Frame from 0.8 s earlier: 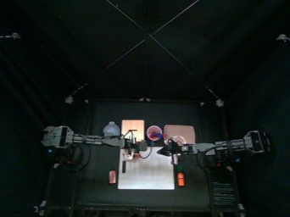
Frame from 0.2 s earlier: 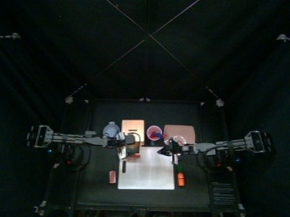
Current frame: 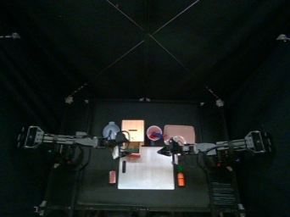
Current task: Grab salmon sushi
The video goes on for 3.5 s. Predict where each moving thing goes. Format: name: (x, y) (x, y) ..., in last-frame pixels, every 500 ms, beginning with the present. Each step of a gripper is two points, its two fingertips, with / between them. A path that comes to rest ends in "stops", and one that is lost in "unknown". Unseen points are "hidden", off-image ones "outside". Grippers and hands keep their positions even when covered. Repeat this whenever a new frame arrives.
robot's left gripper: (128, 143)/(129, 153) (122, 142)/(121, 153) (121, 140)/(121, 150) (124, 141)/(127, 151) (114, 146)/(121, 153) (107, 162)/(117, 164) (107, 173)/(117, 176) (107, 177)/(117, 179)

